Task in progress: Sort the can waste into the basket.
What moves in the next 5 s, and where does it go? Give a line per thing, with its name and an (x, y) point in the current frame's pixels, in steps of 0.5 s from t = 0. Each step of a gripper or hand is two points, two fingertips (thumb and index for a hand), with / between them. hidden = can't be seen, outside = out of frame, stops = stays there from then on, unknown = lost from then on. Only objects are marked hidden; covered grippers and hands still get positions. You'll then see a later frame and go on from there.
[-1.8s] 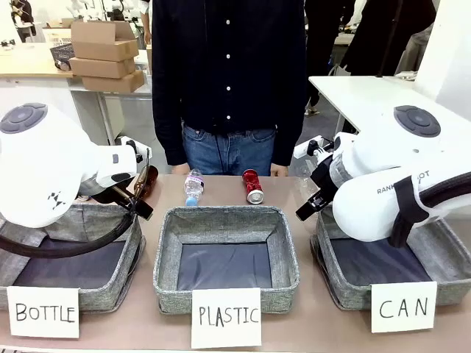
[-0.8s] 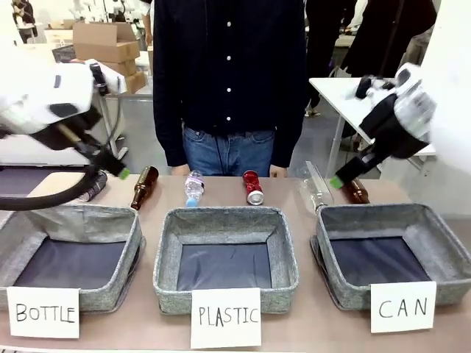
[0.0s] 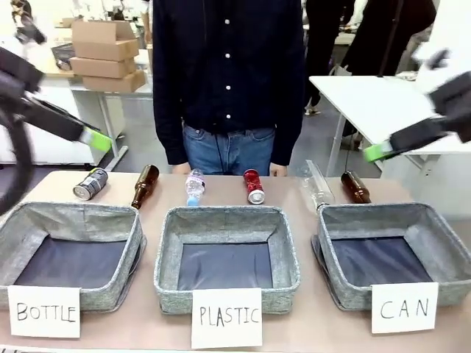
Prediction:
large clear plastic bottle: (315, 188) (315, 188) (315, 188) (296, 164) (255, 61) (236, 14) (227, 167) (223, 263) stops
hand on the left: (189, 176)/(182, 184) (188, 176)/(181, 184) (188, 176)/(180, 183) (186, 175)/(180, 182) (186, 175)/(180, 183) (184, 175)/(178, 183) (180, 174)/(173, 182) (175, 174)/(169, 182) (173, 175)/(167, 183) (171, 176)/(166, 183) (177, 177)/(171, 184)
hand on the right: (272, 178)/(279, 184) (285, 168)/(300, 173) (298, 158)/(322, 162) (277, 153)/(306, 159) (248, 57)/(264, 58) (228, 14)/(251, 1) (224, 156)/(249, 161) (231, 193)/(243, 210) (243, 162)/(249, 174) (254, 170)/(260, 178) (262, 175)/(268, 181)
robot's left gripper: (98, 142)/(92, 133) outside/(28, 94) outside/(28, 97) outside/(24, 97) (9, 74)/(35, 100) (66, 99)/(49, 119) (73, 127)/(52, 144) (78, 137)/(53, 151) (101, 160)/(74, 170) (106, 174)/(80, 180) (112, 185)/(87, 189)
robot's right gripper: (386, 154)/(374, 151) (449, 143)/outside stops

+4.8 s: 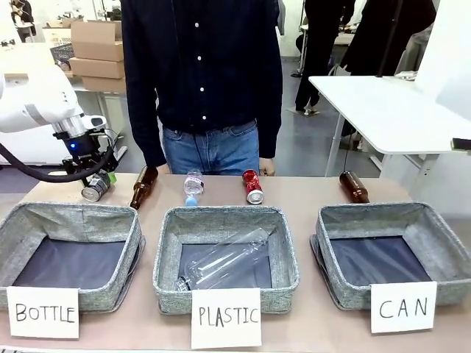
black Pepsi can: (97, 185) (99, 186) (101, 186) (97, 178) (92, 169) (57, 128) (28, 171) (26, 156) (162, 126) (233, 141) (304, 156)
small water bottle with blue cap: (194, 188) (197, 187) (200, 187) (205, 113) (211, 20) (194, 172) (180, 264) stops
hand on the left: (170, 176)/(165, 184) (189, 179)/(179, 185) (207, 181)/(194, 187) (213, 110)/(199, 112) (216, 22)/(203, 19) (208, 163)/(184, 174) (208, 235)/(185, 254) (211, 118)/(213, 127) (177, 175)/(171, 182) outside outside
hand on the right: (261, 175)/(267, 181) (262, 175)/(268, 181) (263, 175)/(270, 180) (264, 175)/(270, 181) (264, 176)/(271, 182) (268, 175)/(274, 180) (271, 174)/(277, 177) (266, 175)/(272, 180) (256, 174)/(262, 179) (271, 169)/(279, 174) (287, 165)/(295, 168)
robot's left gripper: (113, 183)/(88, 187) (113, 186)/(87, 190) (106, 192)/(99, 193) (106, 192)/(97, 194) (105, 183)/(93, 185) (76, 129)/(69, 134) (34, 183)/(38, 184) (36, 169)/(39, 170) (168, 148)/(169, 140) (311, 191)/(315, 175) (362, 225)/(366, 209)
robot's right gripper: (453, 143)/outside (453, 143)/outside (453, 143)/outside (453, 143)/outside (453, 143)/outside (453, 143)/outside (453, 142)/outside (456, 141)/outside outside outside outside

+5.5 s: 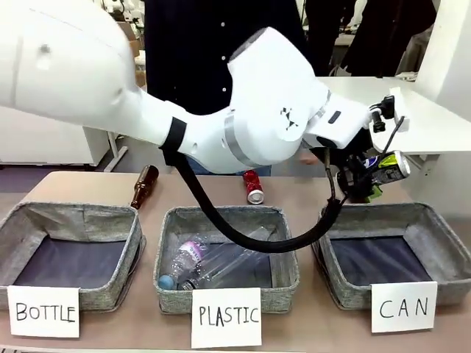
black Pepsi can: (375, 171) (365, 201) (387, 256) (398, 272) stops
brown glass bottle: (355, 190) hidden hidden (237, 3) (231, 1) (232, 4) (231, 5) (227, 4) (149, 115) (71, 225) (91, 262)
hand on the left: outside outside (187, 176)/(180, 183) (186, 176)/(180, 183) (189, 175)/(182, 182) (194, 171)/(188, 178) (205, 122)/(204, 131) (223, 3)/(237, 21) (152, 114)/(146, 125) (81, 225)/(54, 230) (99, 260)/(65, 267)
hand on the right: (302, 160)/(312, 163) outside outside (227, 4)/(234, 0) (222, 3)/(228, 0) (223, 4)/(227, 0) (226, 4)/(230, 0) (233, 4)/(238, 0) (248, 89)/(254, 88) (264, 173)/(270, 176) (261, 171)/(266, 174)
robot's left gripper: (377, 196)/(376, 181) (365, 219)/(359, 195) (381, 227)/(374, 200) (369, 218)/(363, 190) (272, 149)/(260, 131) (119, 116)/(112, 125) (10, 86)/(36, 119) (15, 83)/(39, 116) stops
robot's right gripper: outside outside outside outside outside outside (408, 149)/(436, 108) (408, 148)/(435, 108) (408, 148)/(435, 108) (401, 152)/(420, 115) (307, 165)/(282, 152)

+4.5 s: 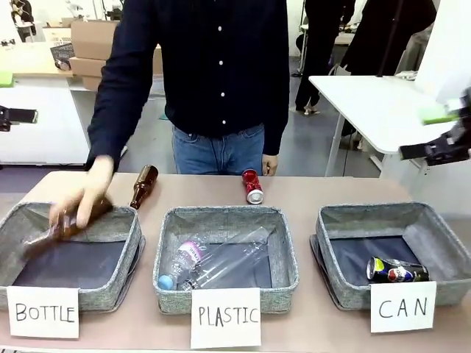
red soda can: (253, 187) (253, 187) (253, 187) (253, 187) (253, 187) (253, 187) (253, 187) (255, 186) (257, 185) (290, 170) (370, 202)
brown glass bottle: (144, 185) (144, 185) (144, 185) (144, 185) (144, 185) (144, 185) (144, 187) (169, 103) (194, 18) (156, 39) (73, 213)
brown glass bottle: (71, 225) (91, 262) (94, 262) stops
hand on the left: (81, 225)/(54, 230) (99, 260)/(65, 267) (179, 149)/(172, 155) (171, 176)/(165, 182) (176, 175)/(169, 182) (181, 161)/(175, 165) (156, 188)/(134, 189) (178, 104)/(159, 103) (199, 19)/(183, 17) (170, 43)/(145, 26) (85, 212)/(53, 217)
robot's right gripper: (401, 152)/(420, 115) (307, 165)/(282, 152) (300, 165)/(271, 161) (285, 169)/(255, 166) (264, 179)/(237, 178) (266, 183)/(240, 182) (262, 188)/(244, 188) (255, 190)/(251, 190) (259, 189)/(249, 189) (281, 169)/(271, 171) (369, 204)/(360, 207)

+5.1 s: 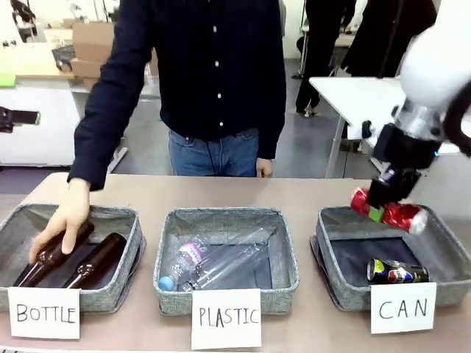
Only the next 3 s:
black Pepsi can: (398, 272) (400, 270) (404, 260) (406, 251) stops
red soda can: (389, 211) (389, 242) (375, 259) (378, 254) stops
brown glass bottle: (54, 254) (61, 262) stops
hand on the left: (66, 252)/(32, 263) (117, 201)/(94, 211) (180, 136)/(180, 144) (178, 176)/(171, 183) (176, 176)/(170, 184) (183, 175)/(176, 183) (187, 174)/(180, 182)
robot's right gripper: (381, 215)/(372, 218) (396, 229)/(379, 235) (396, 224)/(376, 230) (381, 212)/(358, 212) (365, 144)/(371, 117) (360, 137)/(373, 108) (362, 137)/(374, 110)

